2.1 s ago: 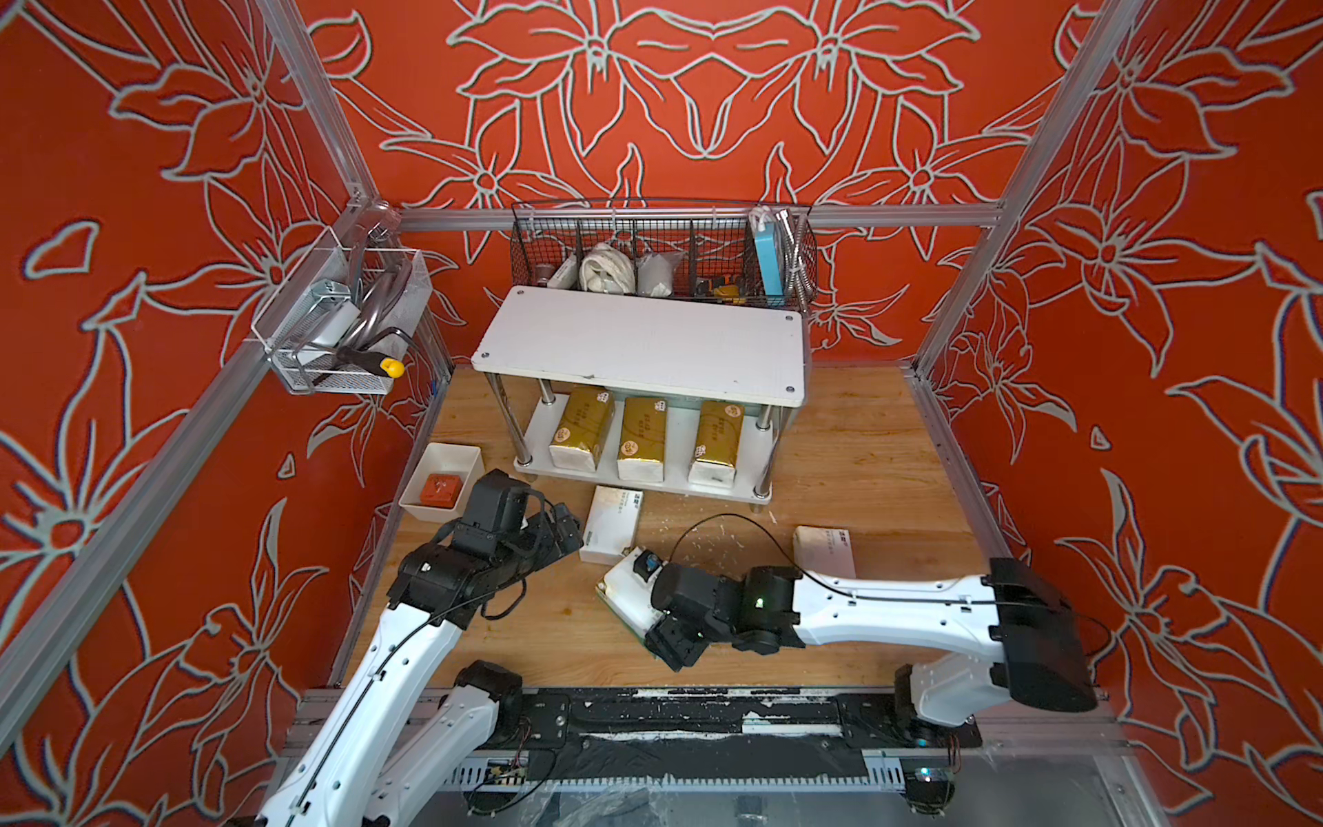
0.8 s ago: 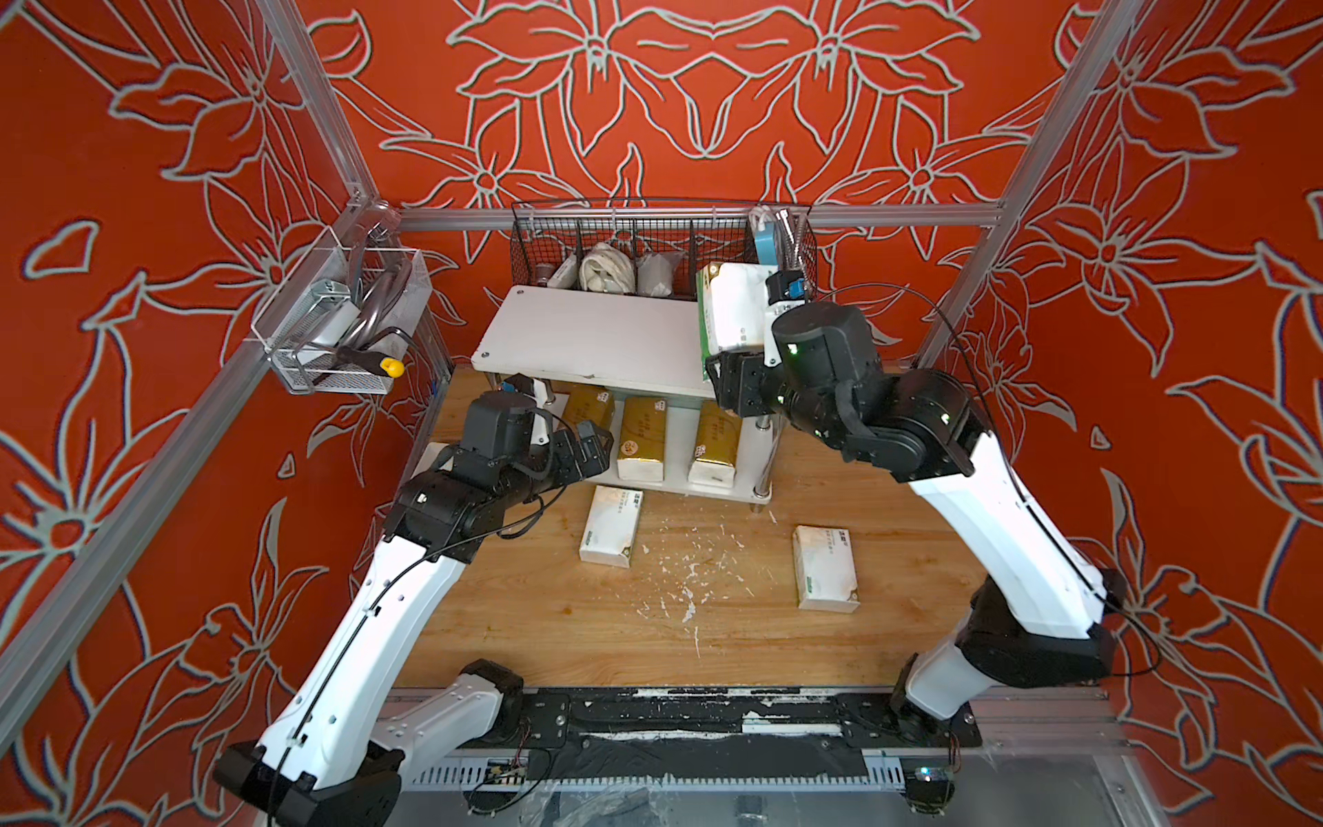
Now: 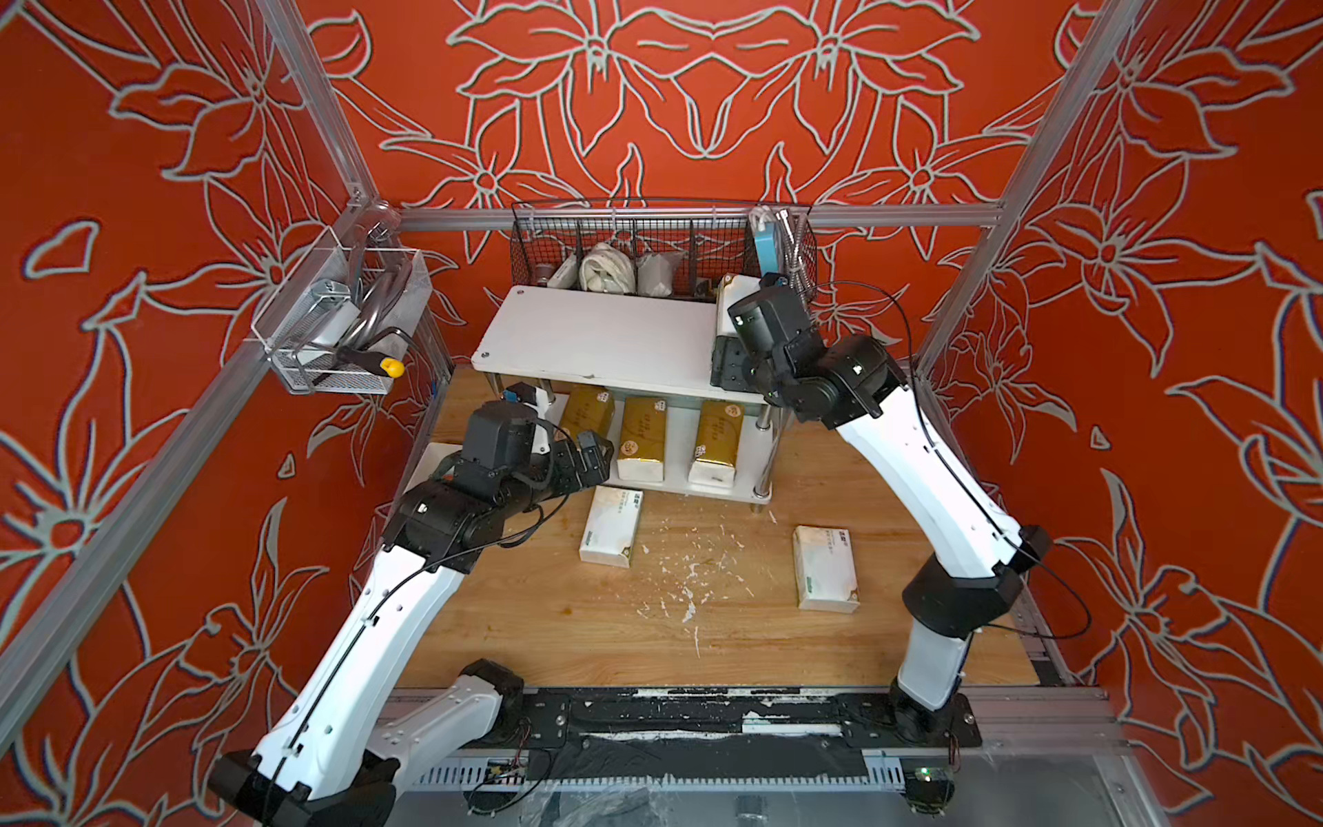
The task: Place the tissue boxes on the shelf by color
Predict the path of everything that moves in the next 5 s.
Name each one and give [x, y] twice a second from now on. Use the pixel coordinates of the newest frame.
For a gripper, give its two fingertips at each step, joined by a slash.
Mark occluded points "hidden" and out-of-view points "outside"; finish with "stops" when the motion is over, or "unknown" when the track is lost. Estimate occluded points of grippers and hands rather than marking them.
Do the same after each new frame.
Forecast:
robot's left gripper: [559, 464]/[611, 448] [554, 466]/[607, 450] [554, 465]/[607, 449] [554, 465]/[607, 450] [554, 472]/[607, 456] [554, 473]/[607, 457] [554, 477]/[606, 461] [554, 483]/[606, 467] [554, 495]/[606, 479] [556, 540]/[609, 526] [570, 552]/[623, 545]
robot's right gripper: [719, 355]/[767, 361] [716, 352]/[768, 359] [713, 350]/[769, 360] [705, 353]/[765, 363] [717, 350]/[777, 363] [710, 347]/[769, 361] [706, 348]/[765, 363] [707, 345]/[767, 358] [729, 346]/[789, 356] [764, 466]/[816, 461] [748, 555]/[795, 541]

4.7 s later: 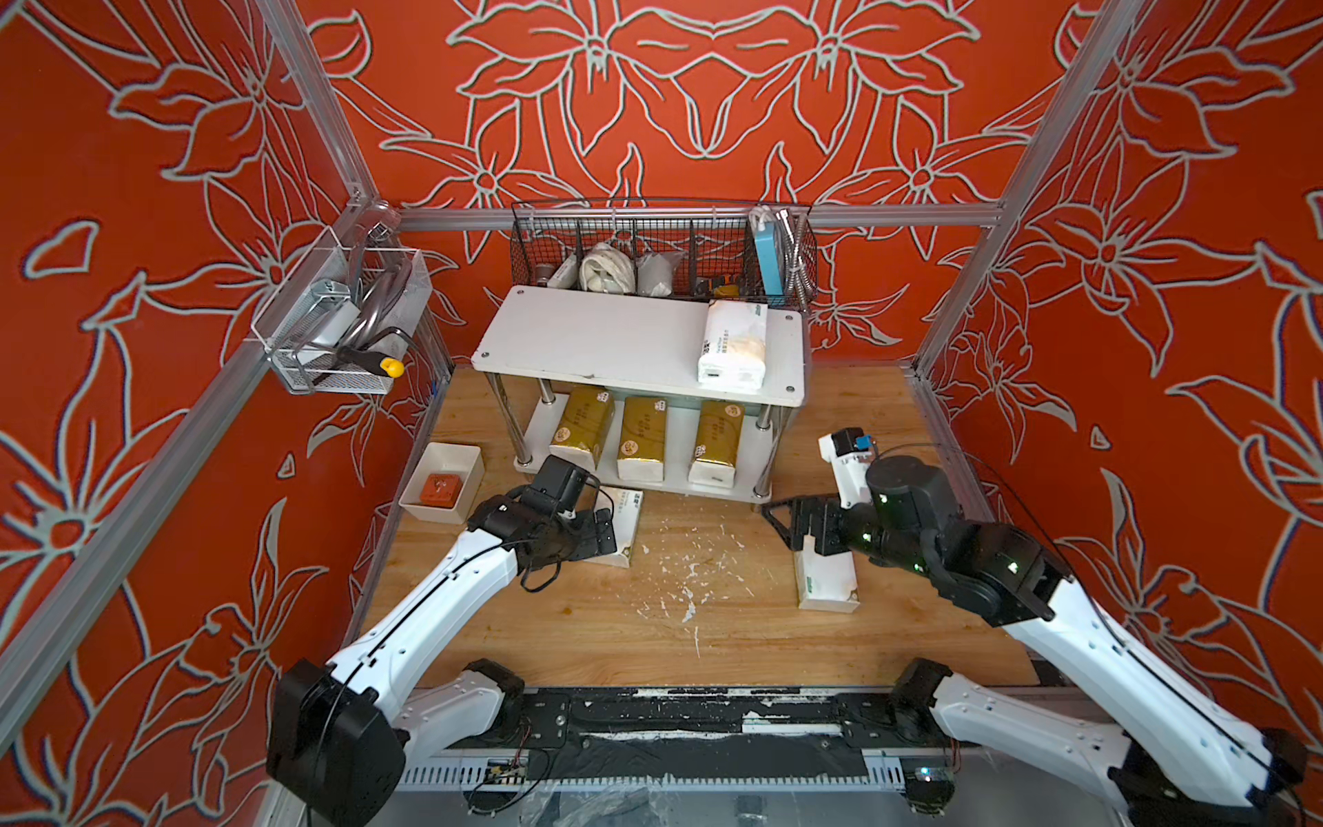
white and green tissue box: [610, 525] [610, 525] [610, 525] [610, 525] [612, 528] [614, 531] [610, 485] [611, 431] [649, 345] [649, 322] [653, 324]
robot's left gripper: [559, 550]/[612, 537] [575, 545]/[627, 542] [580, 540]/[630, 543] [582, 547]/[632, 550] [590, 551]/[632, 553] [593, 559]/[637, 559] [569, 558]/[616, 554] [580, 471]/[631, 470] [608, 374]/[662, 379] [608, 351]/[660, 354] [611, 349]/[666, 351]
robot's right gripper: [765, 509]/[814, 502] [737, 566]/[784, 550] [735, 564]/[784, 549] [735, 562]/[783, 548] [738, 560]/[787, 546] [740, 558]/[789, 544] [740, 559]/[790, 545] [740, 560]/[790, 546] [743, 563]/[793, 548] [753, 564]/[804, 551] [754, 566]/[805, 554]

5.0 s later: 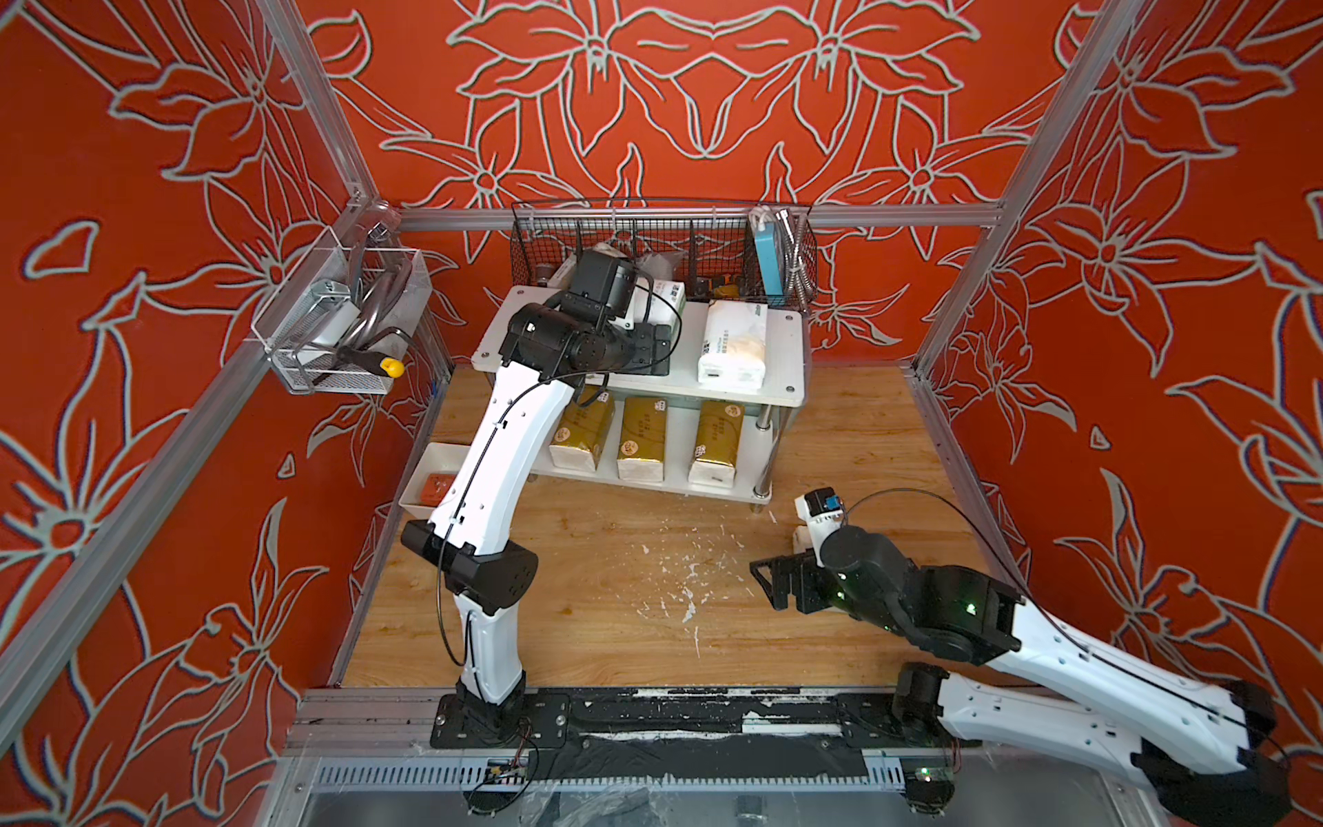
white and green tissue box: [825, 569] [825, 569] [825, 569] [825, 569] [825, 569] [825, 569] [825, 569] [825, 569] [825, 569] [823, 568] [793, 566]
robot's left gripper: [611, 349]/[666, 351] [612, 350]/[668, 351] [615, 353]/[674, 352] [613, 349]/[671, 348] [610, 343]/[670, 341] [599, 356]/[660, 352] [555, 423]/[617, 417] [568, 501]/[626, 500] [576, 519]/[632, 518] [578, 522]/[633, 522] [576, 528]/[631, 529]
robot's right gripper: [754, 566]/[805, 554] [754, 566]/[805, 554] [754, 566]/[806, 554] [759, 564]/[811, 553] [762, 564]/[815, 553] [794, 544]/[851, 543] [819, 547]/[878, 553] [815, 570]/[872, 579] [803, 571]/[858, 579] [805, 580]/[860, 589] [788, 581]/[836, 589]

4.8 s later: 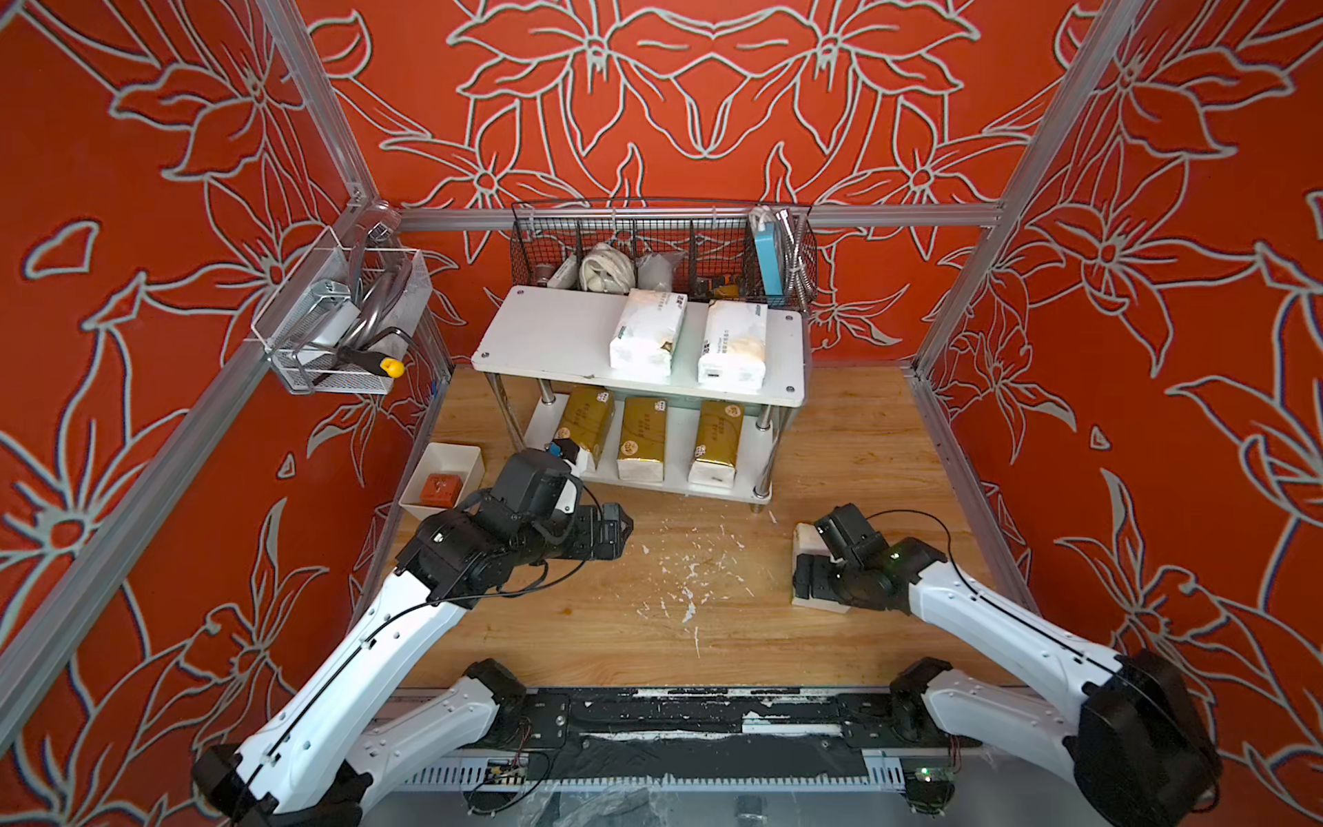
white and green tissue box: [821, 566] [761, 565] [701, 563] [659, 560] [659, 560] [659, 560] [661, 560] [663, 560] [664, 560] [661, 559] [638, 538]
robot's left gripper: [576, 525]/[632, 526] [575, 530]/[629, 531] [571, 529]/[626, 529] [562, 527]/[619, 526] [572, 547]/[628, 544] [612, 567]/[666, 574] [630, 569]/[683, 582] [633, 571]/[685, 585] [639, 572]/[684, 584] [637, 573]/[681, 583] [611, 561]/[658, 569]
robot's right gripper: [798, 580]/[849, 589] [761, 588]/[808, 591] [667, 576]/[714, 573] [632, 578]/[683, 572] [693, 571]/[746, 564] [754, 584]/[806, 583] [775, 581]/[828, 586] stops

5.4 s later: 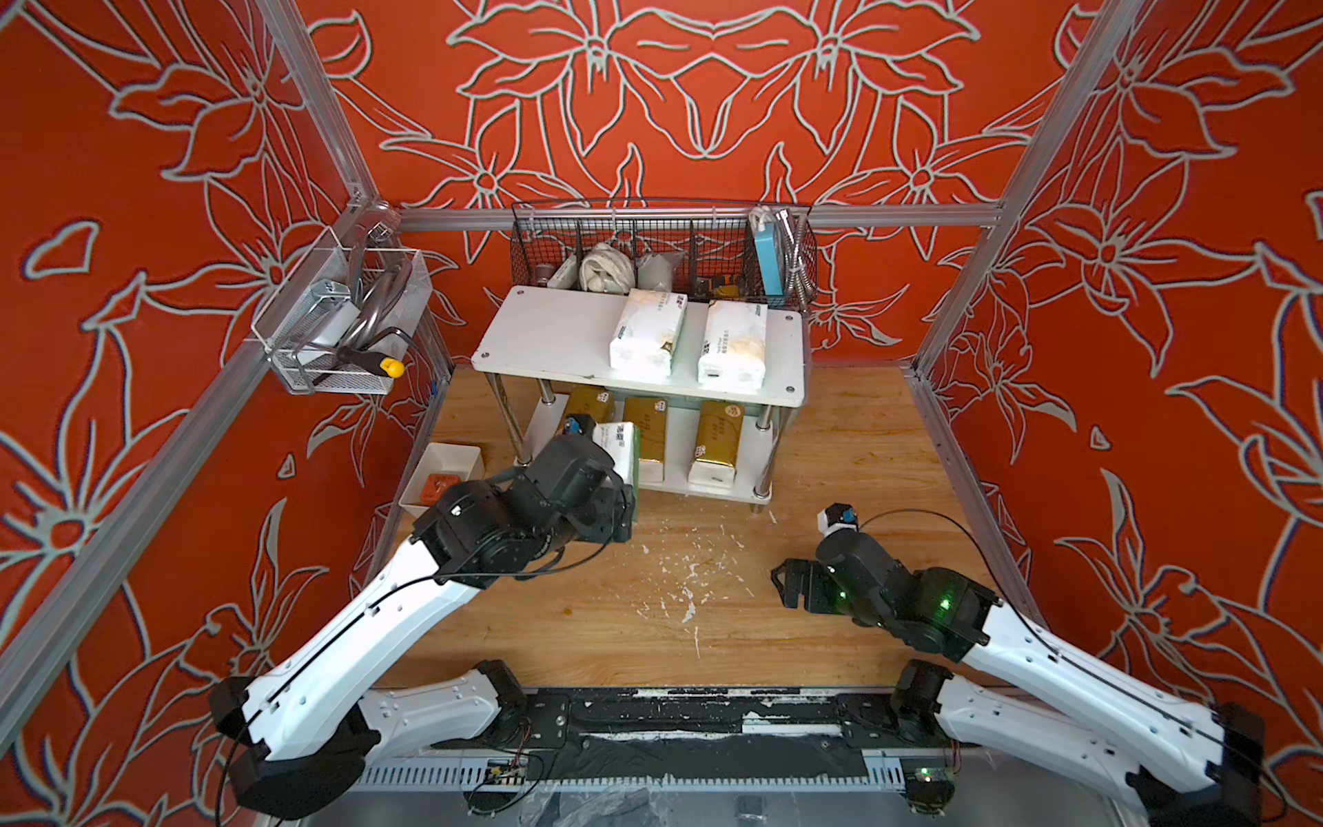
white and green tissue box: [610, 473] [554, 395] [539, 324] [536, 375] [531, 495] [508, 565] [492, 566] [492, 566] [496, 564] [521, 557] [564, 569]
robot's left gripper: [579, 498]/[631, 502] [523, 426]/[579, 423] [510, 339]/[568, 335] [503, 307]/[562, 311] [508, 368]/[568, 362] [512, 505]/[568, 487] [497, 523]/[554, 501] [472, 567]/[518, 526] [468, 582]/[501, 534] [511, 570]/[545, 527] [521, 586]/[567, 551]
robot's right gripper: [776, 574]/[829, 578] [774, 572]/[827, 575] [778, 576]/[832, 578] [777, 578]/[831, 579] [770, 578]/[824, 578] [748, 577]/[799, 575] [706, 580]/[753, 571] stops

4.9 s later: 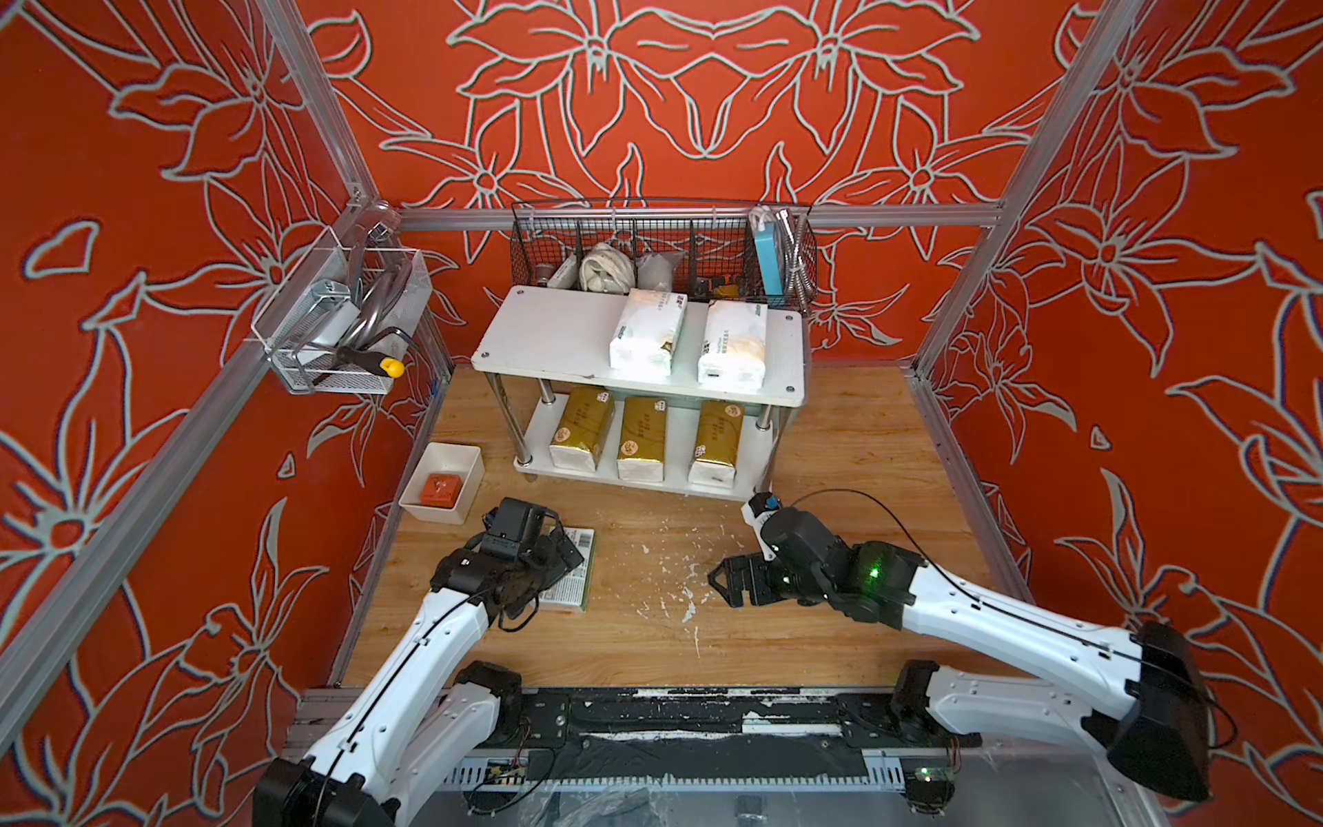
white and green tissue box: [564, 569] [564, 569] [569, 571] [580, 566] [616, 534] [643, 513] [646, 505] [646, 502] [647, 501] [647, 504] [649, 490]
robot's left gripper: [530, 589]/[574, 553] [519, 574]/[572, 555] [539, 578]/[592, 567] [559, 588]/[601, 583] [610, 558]/[641, 550] [651, 539]/[661, 525] [658, 525]/[662, 511] [659, 527]/[664, 511] [659, 527]/[665, 513] [652, 526]/[665, 510] [583, 528]/[624, 521]
robot's right gripper: [712, 578]/[760, 569] [711, 577]/[759, 568] [714, 573]/[761, 565] [715, 570]/[762, 563] [720, 563]/[756, 561] [719, 501]/[722, 507] [695, 464]/[689, 473] [651, 461]/[649, 472] [642, 467]/[640, 477] [641, 471]/[640, 478] [648, 458]/[657, 466]

